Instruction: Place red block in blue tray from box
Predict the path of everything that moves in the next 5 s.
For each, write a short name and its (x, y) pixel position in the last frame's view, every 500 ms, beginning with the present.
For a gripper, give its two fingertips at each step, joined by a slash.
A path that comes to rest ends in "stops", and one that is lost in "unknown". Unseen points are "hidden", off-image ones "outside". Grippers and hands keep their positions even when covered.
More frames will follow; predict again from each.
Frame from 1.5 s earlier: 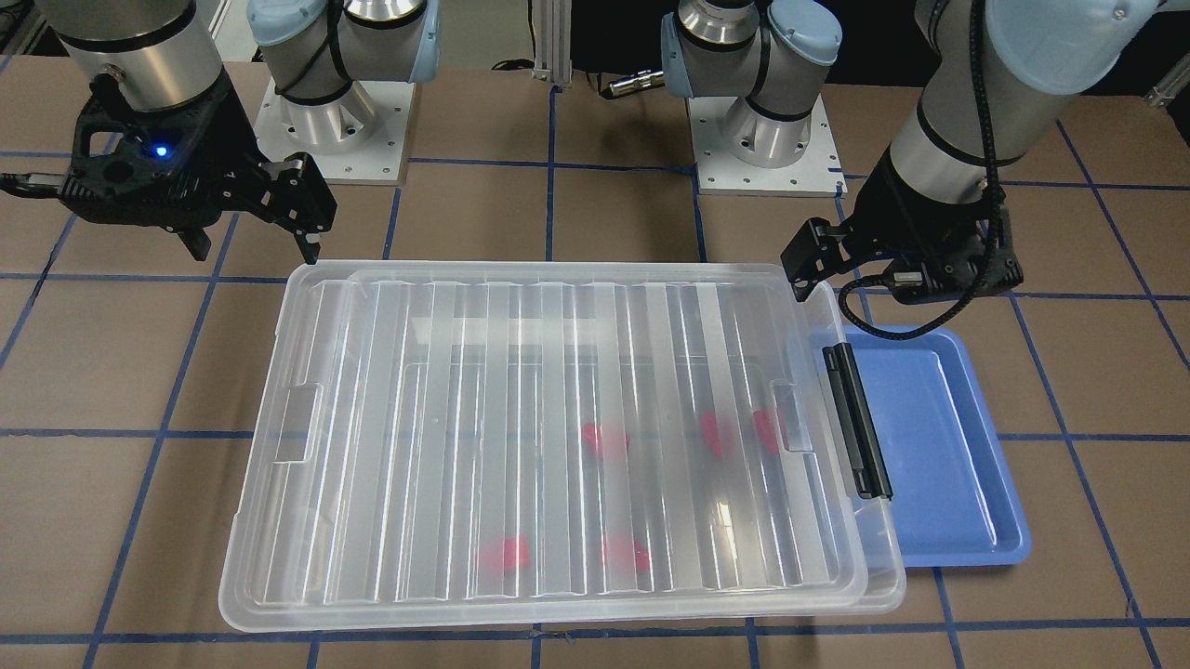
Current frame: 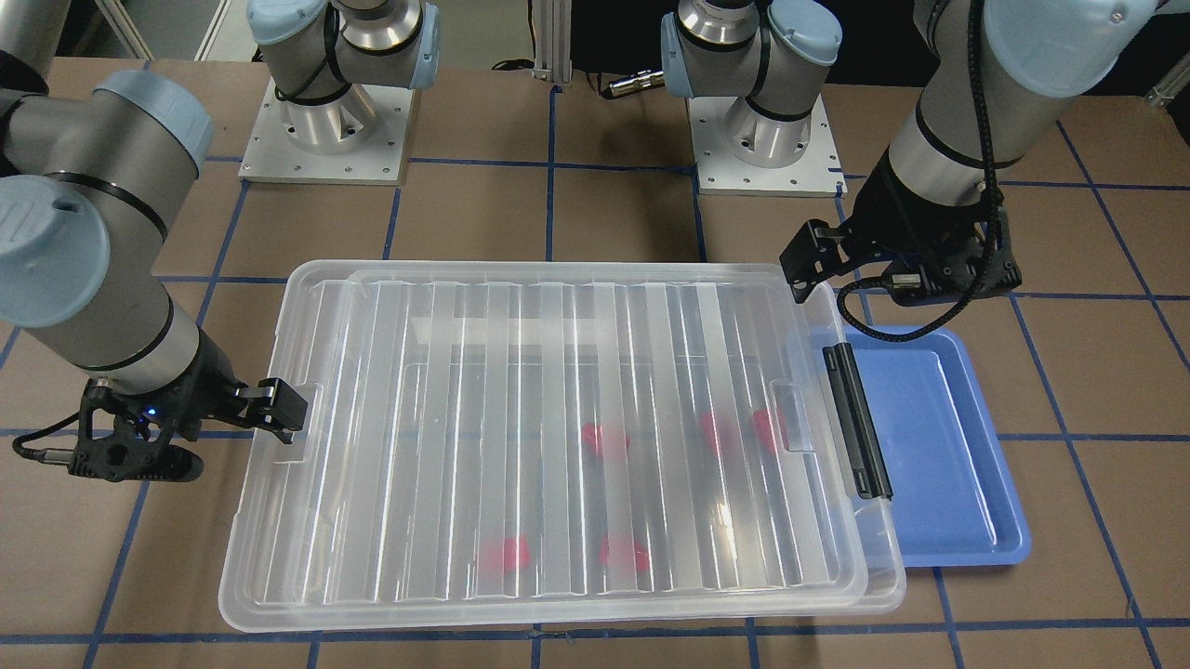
clear plastic box lid: (545, 431) (495, 430) (444, 430) (398, 429) (372, 429) stops
robot's left gripper: (881, 286)/(799, 295) (883, 289)/(800, 299) (883, 288)/(799, 297) (881, 306)/(799, 315) (851, 354)/(774, 363) (798, 384)/(725, 393) (770, 390)/(707, 398) (755, 401)/(701, 408) (747, 416)/(695, 423) (741, 420)/(692, 426) (726, 425)/(708, 428)
robot's right gripper: (287, 433)/(200, 431) (236, 442)/(148, 440) (163, 443)/(75, 442) (113, 442)/(24, 440) (85, 441)/outside (77, 431)/outside (133, 334)/(30, 326) (272, 268)/(173, 252) (299, 263)/(202, 247) stops

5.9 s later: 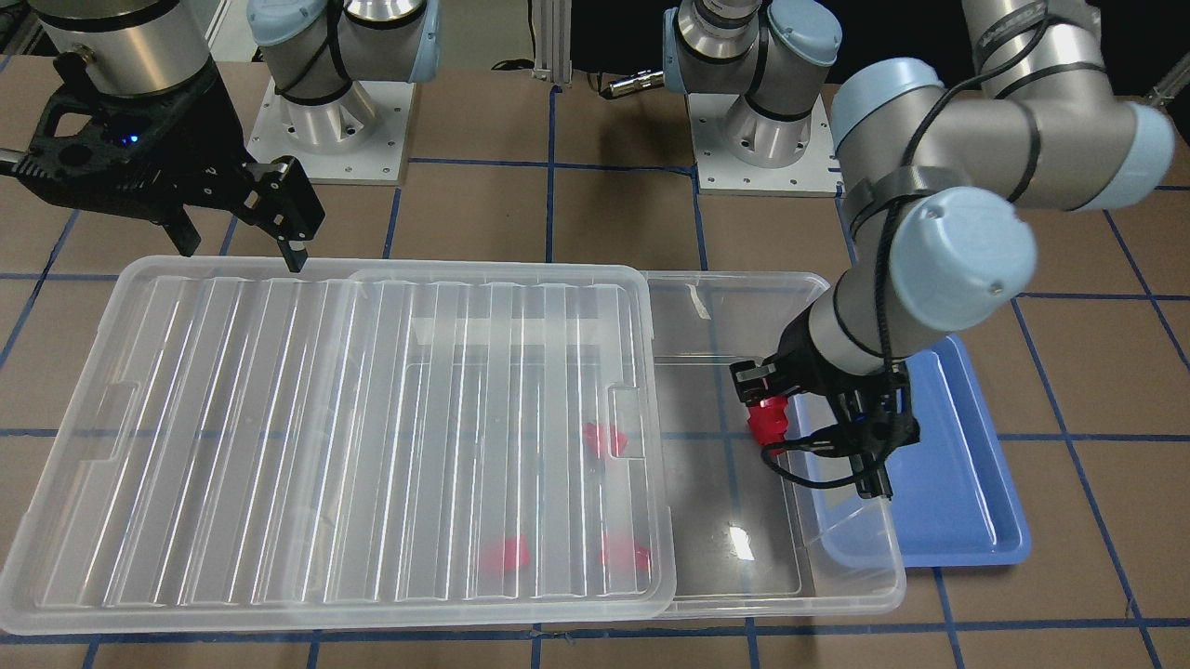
clear plastic box lid: (372, 429) (372, 429) (372, 429) (372, 429) (372, 429) (385, 430) (408, 431) (467, 431) (527, 431) (557, 431) (562, 431)
red block: (766, 418) (889, 404) (965, 400) (941, 418) (918, 437) stops
robot's left gripper: (771, 395)/(749, 399) (916, 375)/(894, 379) (977, 396)/(956, 397) (941, 426)/(924, 427) (922, 431)/(905, 431) (920, 431)/(902, 431) (930, 434)/(899, 433) (988, 419)/(928, 417) (1046, 343)/(968, 345) (964, 287)/(873, 285) (905, 265)/(816, 259)
robot's right gripper: (296, 265)/(198, 250) (290, 263)/(190, 248) (242, 274)/(136, 263) (31, 335)/outside (17, 376)/outside (66, 393)/outside (117, 402)/(27, 407) (189, 407)/(100, 415) (253, 406)/(164, 416) (269, 406)/(180, 416) (234, 377)/(134, 385)

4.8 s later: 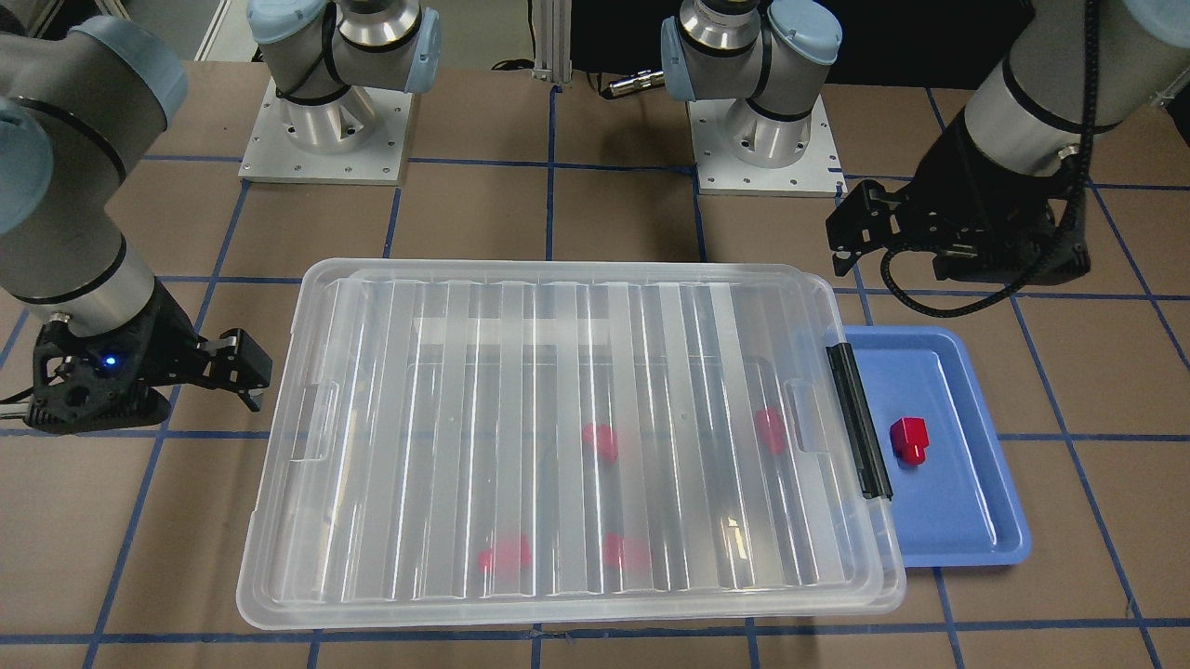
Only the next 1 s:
robot's left gripper: (931, 272)/(840, 268) (876, 257)/(788, 249) (863, 249)/(776, 242)
robot's right gripper: (255, 402)/(162, 412) (223, 326)/(118, 328) (294, 264)/(192, 256)

